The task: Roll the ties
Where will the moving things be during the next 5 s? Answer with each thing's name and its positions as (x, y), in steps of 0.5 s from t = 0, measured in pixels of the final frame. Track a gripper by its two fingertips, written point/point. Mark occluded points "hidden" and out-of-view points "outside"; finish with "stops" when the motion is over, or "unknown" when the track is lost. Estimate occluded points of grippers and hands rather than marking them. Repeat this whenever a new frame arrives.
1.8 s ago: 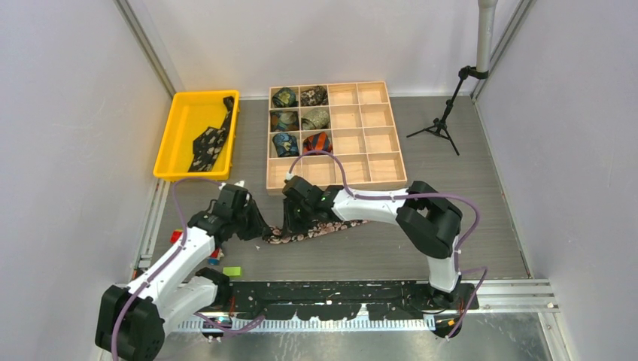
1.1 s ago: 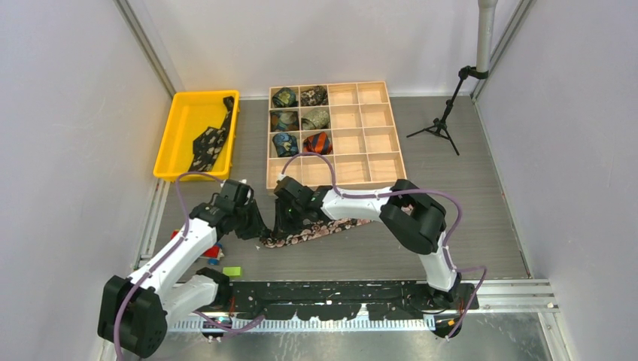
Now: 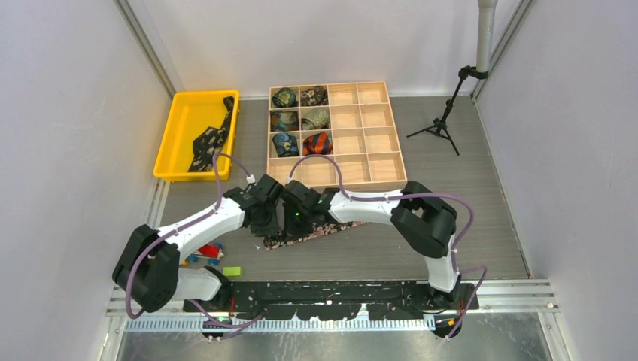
robot's left gripper: (270, 235)/(274, 234) (271, 234)/(280, 233) (272, 230)/(284, 228) (254, 223)/(265, 221) (248, 237)/(260, 233) (250, 241)/(264, 236) (257, 240)/(276, 235) (265, 242)/(279, 236) (273, 239)/(280, 235) (271, 236)/(276, 234) (269, 238)/(274, 236)
robot's right gripper: (284, 239)/(286, 239) (300, 229)/(303, 229) (299, 225)/(301, 225) (281, 220)/(283, 220) (272, 228)/(275, 227) (283, 235)/(285, 234) stops

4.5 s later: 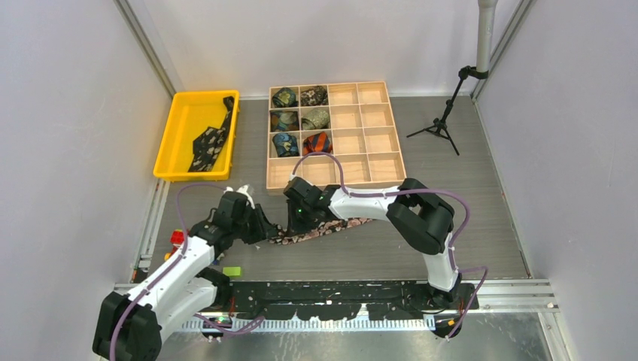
robot's left gripper: (271, 235)/(276, 233) (269, 238)/(274, 236) (262, 238)/(268, 237) (260, 237)/(266, 237) (260, 235)/(266, 236) (265, 235)/(275, 239) (271, 232)/(286, 236) (257, 227)/(279, 228) (237, 238)/(260, 231) (240, 240)/(262, 232) (243, 241)/(264, 233)
robot's right gripper: (288, 235)/(290, 235) (285, 233)/(287, 233) (273, 235)/(275, 235) (302, 223)/(304, 224) (344, 205)/(348, 205) (351, 201)/(355, 202) (352, 201)/(355, 202) (327, 202)/(333, 204) (279, 215)/(293, 215) (275, 223)/(284, 222) (276, 227)/(282, 227)

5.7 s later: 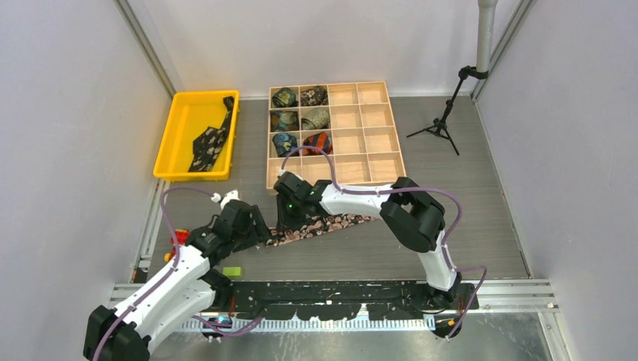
robot's left gripper: (250, 240)/(269, 232) (257, 242)/(273, 233) (264, 240)/(276, 232) (270, 238)/(277, 233) (268, 237)/(275, 234) (264, 238)/(272, 235) (261, 233)/(268, 232) (256, 228)/(264, 228) (253, 228)/(261, 229) (261, 226)/(267, 227) (267, 227)/(274, 230)
robot's right gripper: (279, 230)/(283, 229) (279, 230)/(284, 230) (280, 230)/(284, 229) (283, 230)/(289, 230) (284, 226)/(290, 226) (278, 232)/(282, 232) (275, 232)/(278, 231) (288, 234)/(292, 234) (321, 212)/(325, 213) (336, 206)/(340, 206) (341, 202)/(345, 203)

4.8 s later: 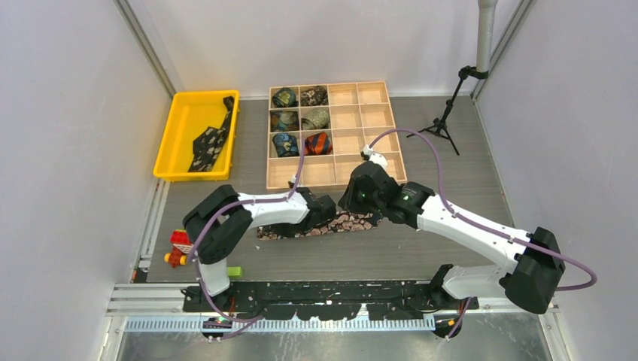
robot's left gripper: (266, 227)/(272, 229) (269, 228)/(280, 232) (279, 227)/(294, 230) (268, 215)/(289, 217) (239, 223)/(260, 220) (242, 228)/(262, 223) (248, 230)/(267, 225) (251, 231)/(271, 226) (261, 234)/(277, 227) (267, 231)/(278, 225) (268, 231)/(276, 225)
robot's right gripper: (340, 203)/(344, 204) (343, 204)/(347, 205) (340, 194)/(344, 195) (333, 197)/(337, 197) (293, 208)/(300, 208) (275, 223)/(288, 223) (279, 226)/(286, 226) (282, 225)/(287, 225) stops

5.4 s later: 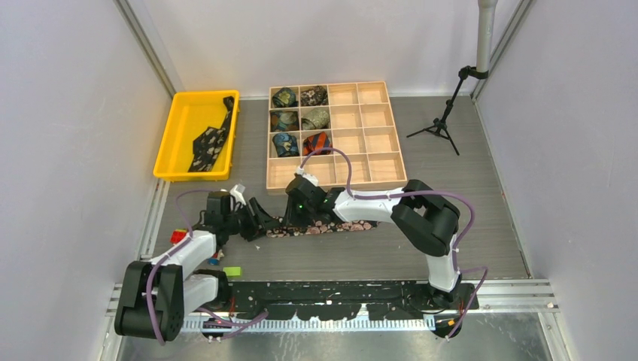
dark floral tie: (322, 225) (322, 225) (320, 225) (314, 228) (315, 230) (315, 231) (314, 233) stops
robot's left gripper: (271, 231)/(280, 224) (274, 230)/(279, 227) (270, 230)/(276, 228) (262, 233)/(269, 231) (261, 232)/(268, 230) (260, 229)/(268, 228) (262, 229)/(270, 229) (260, 228)/(268, 229) (263, 225)/(271, 227) (272, 226)/(279, 230) (274, 224)/(287, 230)
robot's right gripper: (285, 223)/(289, 224) (286, 223)/(293, 224) (290, 221)/(295, 221) (275, 228)/(279, 228) (285, 223)/(289, 223) (291, 225)/(295, 225) (307, 217)/(310, 217) (328, 199)/(332, 200) (346, 190)/(350, 192) (351, 191)/(355, 192) (349, 181)/(353, 182)

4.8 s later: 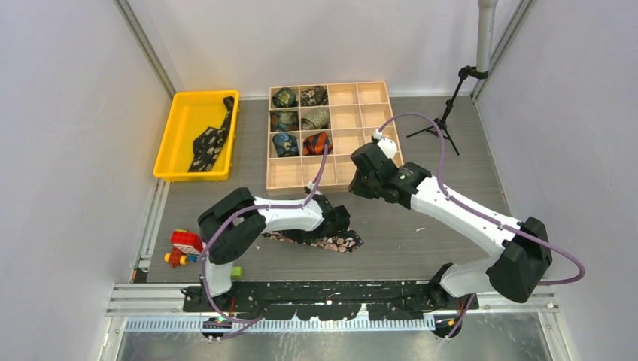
robot's left gripper: (273, 226)/(284, 232) (269, 218)/(288, 225) (236, 219)/(261, 217) (236, 224)/(259, 218) (239, 225)/(261, 218) (245, 230)/(267, 223) (255, 234)/(276, 228) (260, 233)/(277, 226) (268, 231)/(282, 224) (269, 231)/(278, 227) (267, 232)/(275, 228)
robot's right gripper: (351, 186)/(355, 188) (346, 179)/(350, 180) (310, 198)/(314, 199) (271, 215)/(274, 215) (272, 220)/(275, 221) (277, 223)/(280, 223) (280, 224)/(283, 224) (283, 224)/(285, 225) (287, 226)/(289, 226) stops

